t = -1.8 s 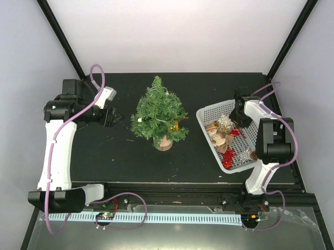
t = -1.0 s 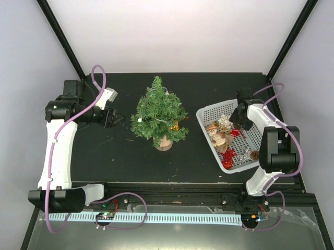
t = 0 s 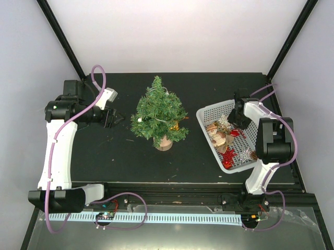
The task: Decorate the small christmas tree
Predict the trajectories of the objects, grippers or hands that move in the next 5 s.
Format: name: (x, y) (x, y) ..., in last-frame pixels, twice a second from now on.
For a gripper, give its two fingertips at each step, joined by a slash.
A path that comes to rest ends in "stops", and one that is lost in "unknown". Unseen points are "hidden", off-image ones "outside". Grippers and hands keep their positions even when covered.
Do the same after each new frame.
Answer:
brown pine cone: (236, 126) (236, 126) (236, 125) (231, 121) (213, 105) (188, 103) (180, 107) (180, 112) (178, 112) (177, 108) (180, 108)
robot's left gripper: (116, 114)/(125, 118) (116, 114)/(125, 118) (116, 115)/(125, 119) (116, 115)/(125, 119) (116, 115)/(125, 120) (117, 117)/(126, 121) (117, 118)/(126, 122) (117, 118)/(126, 122) (117, 118)/(126, 122) (118, 120)/(126, 124) (121, 121)/(129, 126)
robot's right gripper: (234, 123)/(240, 127) (236, 124)/(240, 126) (237, 126)/(240, 127) (234, 121)/(236, 122) (215, 111)/(218, 111) (190, 108)/(193, 107) (183, 112)/(186, 111) (184, 117)/(187, 117) (180, 117)/(183, 117) (179, 112)/(182, 112) (184, 113)/(187, 113)

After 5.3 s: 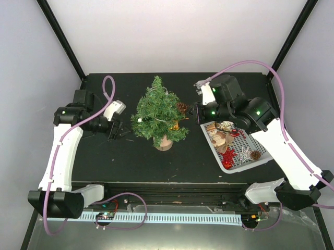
brown pine cone: (182, 107) (185, 132) (188, 156) stops
robot's left gripper: (125, 127)/(133, 132) (129, 126)/(136, 132) (132, 127)/(139, 133) (133, 117)/(141, 123) (133, 105)/(141, 110) (135, 96)/(143, 102) (125, 91)/(134, 96) (115, 105)/(125, 111) (114, 113)/(124, 119) stops
robot's right gripper: (186, 113)/(188, 112) (187, 110)/(190, 110) (190, 112)/(193, 112) (194, 116)/(197, 116) (198, 124)/(201, 124) (196, 135)/(199, 134) (190, 151)/(197, 151) (184, 153)/(196, 153) (182, 155)/(194, 155) (182, 156)/(194, 156) (186, 158)/(193, 158)

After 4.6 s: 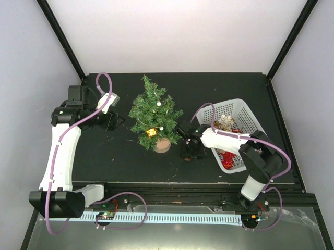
brown pine cone: (187, 156) (190, 158) (192, 152) (190, 145) (186, 135) (181, 126) (175, 119) (170, 118) (170, 119) hidden hidden
robot's left gripper: (114, 115)/(124, 120) (115, 116)/(125, 121) (121, 125)/(129, 131) (127, 126)/(135, 132) (126, 116)/(135, 122) (128, 99)/(137, 104) (128, 101)/(137, 106) (128, 103)/(136, 108) (129, 104)/(138, 109) (130, 107)/(139, 112) (130, 109)/(139, 114)
robot's right gripper: (183, 156)/(194, 157) (187, 158)/(193, 158) (189, 151)/(195, 151) (187, 143)/(194, 143) (189, 139)/(196, 140) (188, 132)/(195, 132) (175, 115)/(181, 116) (170, 115)/(176, 115) (169, 118)/(174, 119) (169, 115)/(174, 116) (169, 113)/(175, 115)

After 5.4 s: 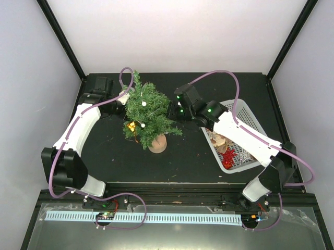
robot's left gripper: (131, 109)/(139, 114) (131, 109)/(139, 114) (131, 109)/(140, 115) (127, 106)/(136, 112) (117, 118)/(123, 126) (124, 131)/(129, 140) (127, 118)/(133, 127) (130, 116)/(137, 124) (130, 117)/(136, 125) (123, 120)/(130, 129) (117, 114)/(125, 123)
robot's right gripper: (165, 111)/(171, 114) (163, 111)/(171, 114) (167, 111)/(176, 114) (178, 103)/(189, 107) (193, 117)/(203, 120) (192, 119)/(203, 122) (192, 120)/(202, 123) (192, 121)/(202, 124) (191, 121)/(202, 124) (196, 121)/(206, 124) (218, 137)/(227, 141)

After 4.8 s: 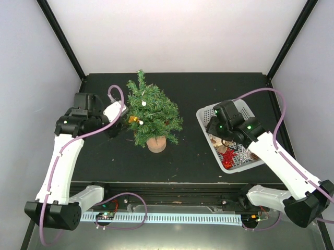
silver star ornament: (245, 155) (245, 155) (245, 155) (245, 155) (245, 155) (245, 155) (242, 155) (239, 155) (237, 156) (235, 156) (233, 155)
red star ornament: (229, 155) (229, 155) (229, 155) (229, 155) (229, 155) hidden hidden hidden hidden (219, 153) (218, 152)
robot's left gripper: (120, 118)/(128, 126) (113, 118)/(122, 127) (112, 128)/(121, 136) (119, 122)/(128, 129) (119, 111)/(128, 117) (116, 109)/(125, 116) (110, 111)/(119, 117) (104, 110)/(114, 116) (103, 111)/(113, 116) (105, 113)/(115, 118) (106, 113)/(115, 118)
robot's right gripper: (208, 125)/(218, 130) (220, 152)/(230, 156) (215, 143)/(224, 147) (215, 140)/(224, 144) (215, 147)/(225, 150) (213, 160)/(223, 161) (205, 158)/(215, 160) (202, 139)/(212, 141) (226, 139)/(239, 145) (226, 152)/(241, 159) (227, 157)/(237, 162)

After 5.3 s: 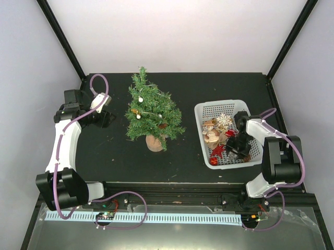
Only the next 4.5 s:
silver star ornament: (232, 154) (232, 154) (232, 155) (233, 154) (234, 153) (234, 153) (237, 153) stops
robot's left gripper: (106, 113)/(115, 117) (106, 112)/(116, 117) (107, 113)/(116, 118) (107, 113)/(117, 118) (107, 113)/(117, 117) (103, 105)/(113, 110) (103, 105)/(114, 111) (104, 106)/(114, 112) stops
robot's right gripper: (228, 154)/(236, 159) (231, 149)/(239, 153) (226, 148)/(241, 156) (230, 151)/(237, 155) (232, 148)/(239, 151) (233, 145)/(241, 149) (236, 145)/(241, 148) (238, 145)/(243, 148) (240, 145)/(245, 147) (241, 146)/(243, 147)

